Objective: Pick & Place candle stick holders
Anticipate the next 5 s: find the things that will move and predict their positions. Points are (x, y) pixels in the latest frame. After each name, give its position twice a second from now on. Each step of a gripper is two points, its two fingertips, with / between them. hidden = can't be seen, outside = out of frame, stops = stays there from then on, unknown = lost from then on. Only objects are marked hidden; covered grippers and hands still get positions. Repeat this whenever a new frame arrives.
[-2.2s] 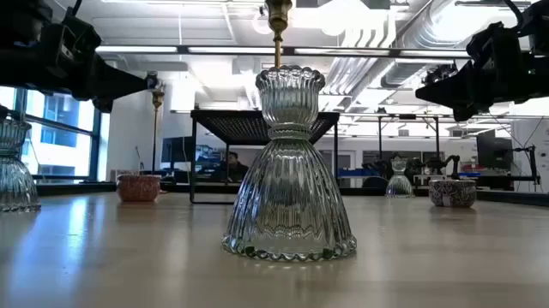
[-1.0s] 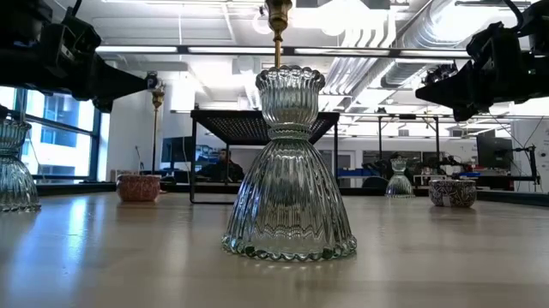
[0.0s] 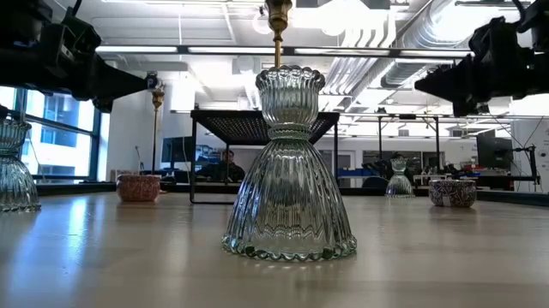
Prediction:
ribbed glass candle holder: (399, 178) (399, 178) (399, 178) (399, 178) (399, 178) (399, 178) (398, 176) (389, 146) (378, 106) hidden hidden
robot's right gripper: (414, 84)/(414, 84) (418, 62)/(418, 62) (403, 108)/(403, 108) (392, 133)/(399, 135) (389, 155)/(412, 157) (387, 167)/(409, 168) (391, 167)/(404, 168) (390, 138)/(403, 141) (337, 66)/(347, 71) (289, 82)/(298, 85) (270, 95)/(278, 98)

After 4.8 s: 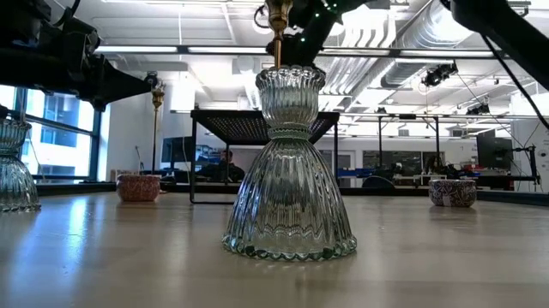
robot's left gripper: (149, 89)/(149, 89) (149, 89)/(149, 89) (149, 89)/(149, 89) (149, 89)/(149, 89) (149, 89)/(149, 89) (149, 89)/(149, 89) (149, 90)/(149, 90) (150, 99)/(150, 99) (149, 104)/(149, 104) (150, 122)/(160, 118) (161, 122)/(172, 119)
robot's right gripper: (275, 91)/(283, 95) (269, 100)/(277, 103) (269, 100)/(277, 103) (268, 106)/(275, 109) (269, 107)/(277, 109) (266, 105)/(276, 108) (262, 85)/(271, 89) (279, 78)/(279, 78) (323, 70)/(323, 70) (329, 72)/(329, 72) (329, 71)/(329, 71)

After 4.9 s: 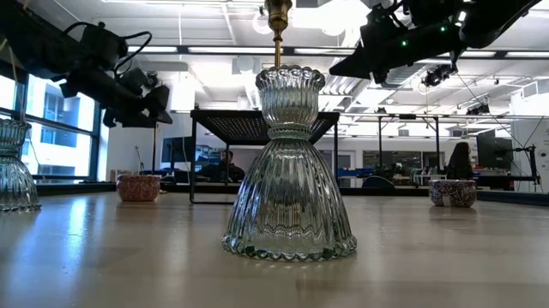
slender brass candlestick: (155, 143) (160, 135) (188, 114) (215, 94) (237, 78) (239, 81) stops
robot's left gripper: (159, 123)/(172, 120) (170, 109)/(171, 109) (191, 42)/(192, 41) (239, 47)/(239, 46) (250, 55)/(251, 55) (254, 65)/(254, 64) (253, 66)/(253, 66) (253, 68)/(253, 68) (252, 69)/(254, 67) (245, 66)/(250, 60) (225, 67)/(228, 62)

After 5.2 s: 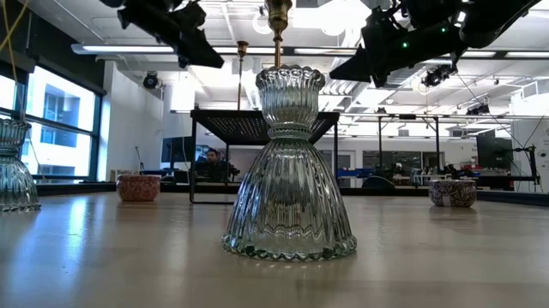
robot's left gripper: (223, 67)/(224, 64) (218, 98)/(218, 98) (211, 107)/(211, 107) (211, 108)/(211, 108) (211, 108)/(211, 108) (211, 109)/(211, 109) (211, 109)/(211, 109) (211, 109)/(211, 109) (211, 109)/(211, 109) (211, 109)/(211, 109) (205, 117)/(205, 117)
robot's right gripper: (329, 75)/(329, 75) (324, 78)/(324, 78) (288, 112)/(288, 112) (279, 118)/(279, 118) (280, 117)/(280, 117) (281, 117)/(281, 117) (287, 117)/(287, 117) (282, 127)/(282, 127) (277, 129)/(277, 129) (299, 104)/(299, 104) (349, 102)/(349, 102)

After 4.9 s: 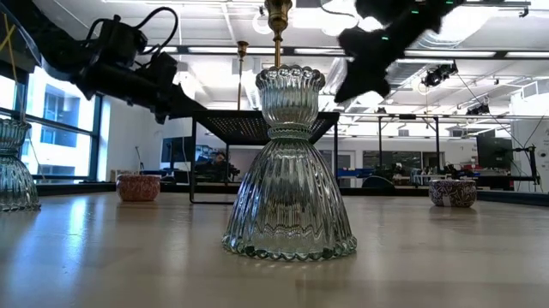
dark patterned ceramic candle holder: (452, 193) (452, 193) (452, 193) (447, 187) (423, 157) (399, 127) (379, 104) hidden hidden hidden hidden
robot's left gripper: (208, 113)/(208, 113) (198, 127)/(198, 127) stops
robot's right gripper: (334, 102)/(334, 102) (428, 122)/(435, 126) (430, 156)/(460, 158) (434, 180)/(462, 178) (437, 200)/(465, 199) (429, 192)/(452, 192) (353, 97)/(371, 104) (305, 117)/(317, 120) (303, 119)/(314, 122) (306, 106)/(316, 110) (314, 122)/(315, 122)

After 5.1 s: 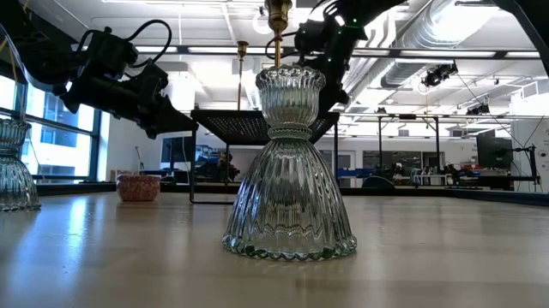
slender brass candlestick: (277, 104) (277, 104) (277, 104) (277, 104) (277, 104) (277, 104) (278, 104) (279, 102) (254, 36) (239, 23) (236, 55)
robot's left gripper: (198, 127)/(198, 126) (198, 126)/(198, 126) (197, 129)/(197, 129) (197, 129)/(197, 129) (197, 78)/(197, 78) (230, 66)/(230, 59) (285, 83)/(290, 60) (295, 65)/(296, 58) outside outside (242, 39)/(243, 38)
robot's right gripper: (310, 124)/(310, 124) (305, 124)/(306, 124) (314, 96)/(314, 96) (344, 80)/(344, 80) (357, 91)/(357, 91) (354, 81)/(354, 81) stops

